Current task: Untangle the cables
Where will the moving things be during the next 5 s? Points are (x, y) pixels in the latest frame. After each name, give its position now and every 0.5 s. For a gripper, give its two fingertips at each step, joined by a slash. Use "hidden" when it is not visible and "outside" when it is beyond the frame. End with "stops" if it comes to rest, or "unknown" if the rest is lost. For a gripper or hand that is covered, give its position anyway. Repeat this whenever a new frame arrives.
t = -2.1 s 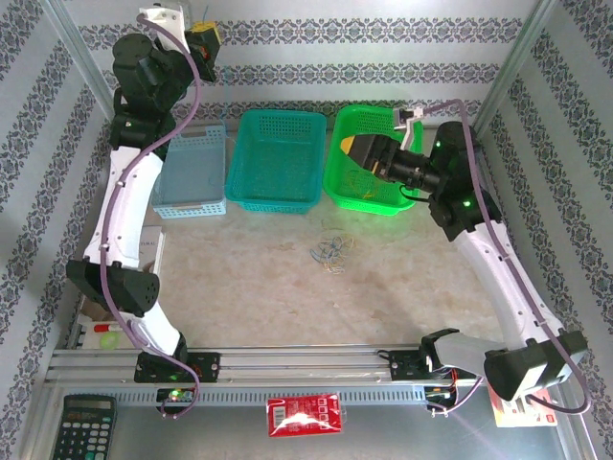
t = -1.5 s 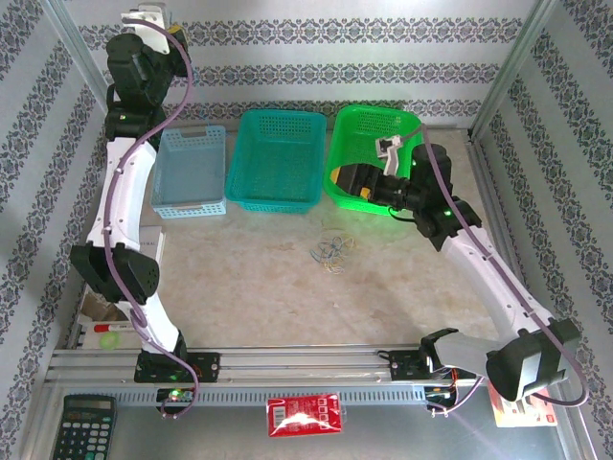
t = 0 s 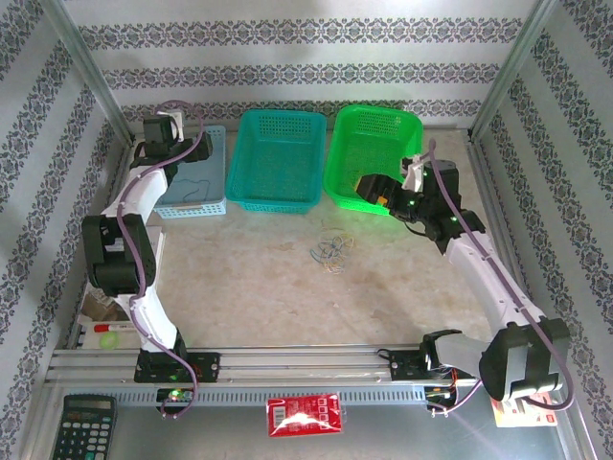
robot's left gripper: (172, 144)/(204, 141) (169, 131)/(202, 127) (144, 159)/(164, 142) (141, 183)/(162, 165) (143, 207)/(159, 184) (138, 214)/(145, 186) (138, 211)/(141, 184) (144, 213)/(146, 187) (145, 200)/(146, 193) (136, 178)/(136, 178) (138, 202)/(142, 178)
robot's right gripper: (357, 186)/(378, 198) (357, 198)/(378, 210) (329, 211)/(349, 215) (322, 209)/(343, 211) (322, 209)/(342, 211) (320, 211)/(339, 212) (285, 217)/(303, 214) (279, 216)/(298, 213) stops

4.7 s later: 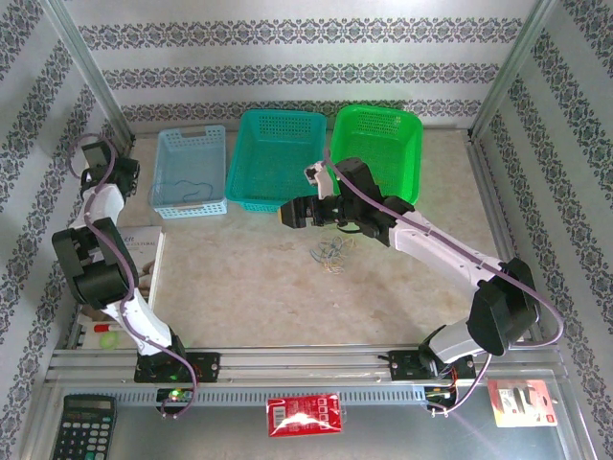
blue cable: (186, 188) (186, 185) (187, 182) (187, 180) (186, 178) (185, 176) (188, 175) (193, 174) (197, 174) (199, 169) (199, 165)
robot's left gripper: (131, 174)/(132, 169) (141, 205)/(144, 180) (150, 206)/(152, 181) (151, 190)/(150, 174) (147, 176)/(147, 176) (138, 159)/(138, 159) (184, 131)/(184, 131) (198, 168)/(198, 168) (193, 176)/(207, 166) (185, 146)/(205, 131) (217, 176)/(239, 160)
robot's right gripper: (279, 214)/(299, 211) (279, 214)/(299, 211) (279, 213)/(299, 211) (277, 212)/(297, 210) (276, 211)/(296, 209) (276, 211)/(296, 209) (277, 211)/(297, 208) (286, 203)/(308, 200) (293, 203)/(315, 201) (308, 209)/(332, 208) (344, 226)/(368, 234)

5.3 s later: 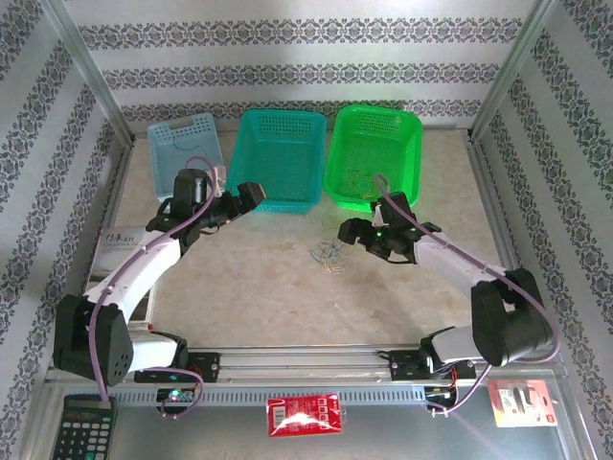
yellow cable: (341, 239) hidden (343, 237) (343, 237) (343, 237) (343, 237) (343, 236) (339, 232) (335, 223) (331, 214) (327, 206)
white cable: (331, 257) (325, 256) (317, 253) stops
blue cable: (327, 250) (317, 252) (310, 253) stops
robot's left gripper: (240, 206)/(262, 194) (238, 206)/(260, 193) (239, 205)/(261, 191) (251, 209)/(273, 196) (259, 212)/(281, 199) (261, 211)/(283, 199) (262, 211)/(284, 199) (262, 211)/(285, 200) (263, 210)/(285, 198) (283, 207)/(299, 190) (299, 211)/(309, 191)
robot's right gripper: (341, 235)/(363, 245) (292, 232)/(313, 237) (329, 220)/(349, 227) (352, 243)/(365, 247) (347, 243)/(359, 248) (346, 240)/(355, 245) (347, 240)/(356, 245) (350, 243)/(350, 243) (355, 221)/(356, 221) (355, 213)/(355, 214) (342, 210)/(342, 210)

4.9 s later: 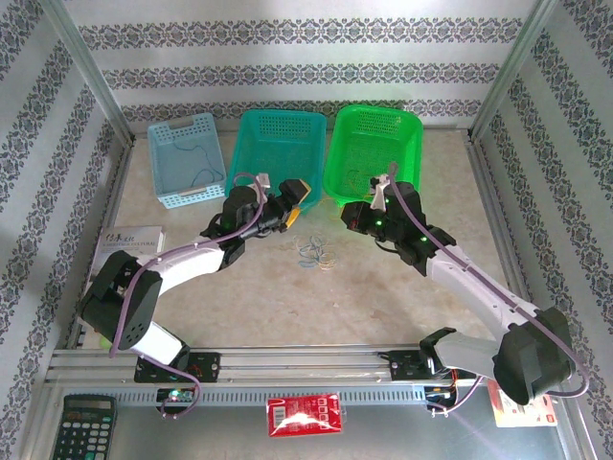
yellow cable: (328, 206) (326, 204) (323, 202) (321, 200) (322, 202) (320, 206) (318, 208) (331, 192) (353, 167) (374, 136) (378, 133)
robot's left gripper: (299, 209)/(309, 189) (298, 208)/(305, 191) (302, 198)/(303, 196) (296, 188)/(296, 187) (309, 168)/(309, 168) (311, 181)/(311, 181) (311, 181)/(312, 181) (311, 181)/(312, 181) (303, 199)/(303, 199) (294, 196)/(317, 197) (292, 195)/(316, 195)
robot's right gripper: (342, 211)/(342, 211) (341, 209)/(342, 209) (341, 206)/(342, 206) (356, 209)/(357, 209) (345, 213)/(355, 218) (340, 193)/(354, 195) (327, 205)/(340, 205) (327, 207)/(329, 207) (373, 155)/(373, 155) (399, 111)/(399, 111) (395, 124)/(396, 124)

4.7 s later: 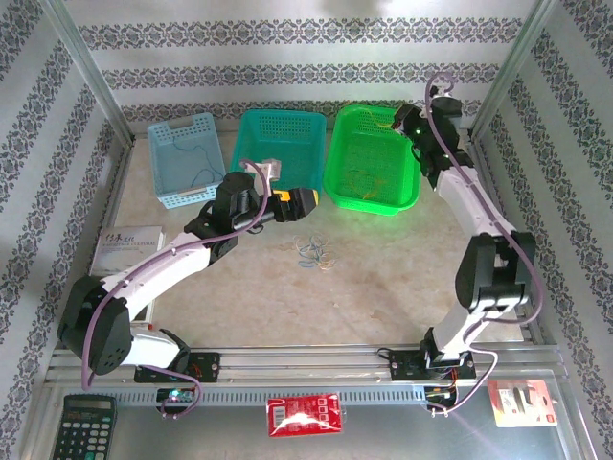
yellow cable: (382, 122) (375, 142) (368, 161) stops
white cable: (317, 253) (317, 253) (317, 253) (317, 253) (317, 253) (317, 253) (317, 253) (319, 249) (322, 246) (320, 242) (317, 240)
robot's left gripper: (292, 195)/(316, 196) (289, 194)/(314, 194) (281, 193)/(307, 192) (268, 210)/(295, 208) (265, 223)/(292, 220) (262, 226)/(290, 223) (262, 215)/(290, 211) (264, 206)/(292, 205) (275, 226)/(301, 231) (287, 226)/(311, 235) (305, 230)/(327, 240)
robot's right gripper: (402, 110)/(402, 110) (385, 126)/(396, 134) (385, 113)/(398, 121) (334, 189)/(349, 191) (333, 243)/(346, 246) (327, 235)/(338, 238) (328, 238)/(328, 238) (328, 224)/(329, 224) (330, 209)/(331, 209) (326, 198)/(326, 198) (322, 200)/(322, 200)

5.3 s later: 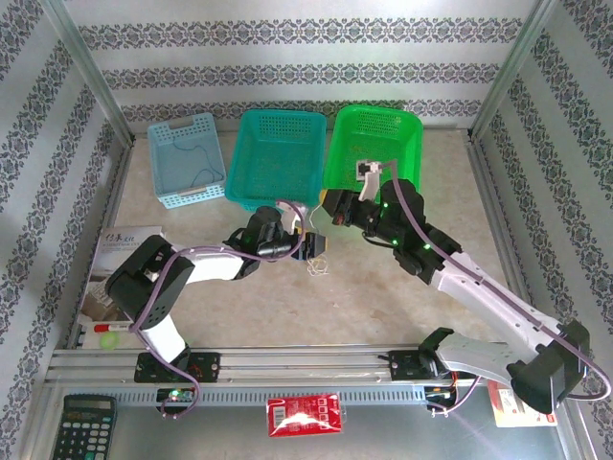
white cable: (316, 241) (316, 216) (323, 219) (332, 235) (332, 239) (332, 243) (332, 244) (331, 247) (327, 238) (312, 239) (310, 238)
blue cable: (310, 241) (308, 239) (318, 246) (334, 260) (335, 262) (335, 264) (335, 264) (335, 264) (334, 265) (310, 266) (306, 269)
robot's left gripper: (311, 234)/(327, 241) (307, 253)/(317, 257) (302, 247)/(317, 254) (287, 242)/(309, 258) (302, 206)/(320, 226) (317, 212)/(327, 227) (324, 212)/(329, 221) (331, 216)/(331, 217) (327, 203)/(327, 203) (328, 187)/(328, 188) (328, 182)/(328, 182)
robot's right gripper: (321, 194)/(321, 194) (335, 155)/(336, 155) (338, 154)/(338, 154) (336, 181)/(336, 181) (331, 196)/(331, 196) (327, 199)/(327, 199) (321, 202)/(321, 202) (319, 201)/(321, 200) (339, 214)/(354, 209) (331, 245)/(350, 237) (313, 246)/(331, 235)

